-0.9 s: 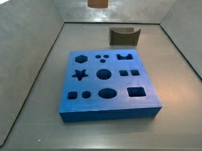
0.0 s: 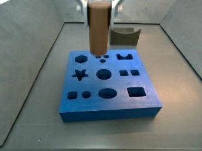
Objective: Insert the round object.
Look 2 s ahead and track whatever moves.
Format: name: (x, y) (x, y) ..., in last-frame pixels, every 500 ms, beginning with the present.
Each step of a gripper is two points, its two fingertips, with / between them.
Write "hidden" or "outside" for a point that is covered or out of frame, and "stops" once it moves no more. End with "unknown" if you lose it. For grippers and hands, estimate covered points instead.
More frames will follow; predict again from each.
brown cylinder peg: (99, 29) (101, 45) (104, 59) (107, 59) (101, 60)
blue block with shaped holes: (108, 85) (108, 85) (108, 85) (108, 85) (103, 84)
robot gripper: (87, 26)/(111, 28) (90, 44)/(112, 45) (94, 58)/(114, 59) (97, 59)/(117, 60) (92, 61)/(110, 62)

